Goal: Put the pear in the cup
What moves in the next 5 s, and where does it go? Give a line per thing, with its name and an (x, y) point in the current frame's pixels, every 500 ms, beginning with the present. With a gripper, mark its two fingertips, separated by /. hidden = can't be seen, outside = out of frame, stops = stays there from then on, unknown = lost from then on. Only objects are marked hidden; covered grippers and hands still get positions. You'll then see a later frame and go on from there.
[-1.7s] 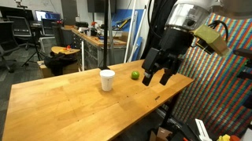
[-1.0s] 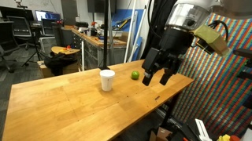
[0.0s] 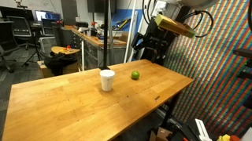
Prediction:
green pear: (135, 75) (135, 75) (135, 75) (135, 75) (135, 75) (135, 75) (135, 75) (135, 75) (135, 75) (135, 74) (133, 67)
gripper: (152, 62)/(136, 59) (142, 63)/(126, 60) (142, 67)/(127, 64) (142, 71)/(128, 69) (141, 69)/(128, 67) (142, 64)/(130, 62) (141, 70)/(130, 68) (142, 73)/(131, 71) (141, 75)/(131, 74) (139, 75)/(131, 74) (138, 68)/(130, 66)

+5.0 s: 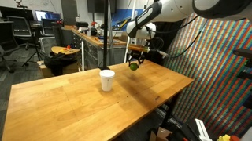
green pear: (133, 67) (131, 57) (126, 55) (120, 58) (116, 63) (112, 66) (109, 69) (108, 72) (107, 75) stops
gripper: (138, 68)/(130, 66) (136, 57)/(127, 56) (131, 54)/(121, 54) (127, 58)/(115, 59) (122, 63)/(111, 64) (117, 66)/(106, 67) (114, 68)/(103, 69) (116, 71)/(103, 73) (116, 68)/(102, 69) (118, 60)/(104, 61) (118, 61)/(104, 61)

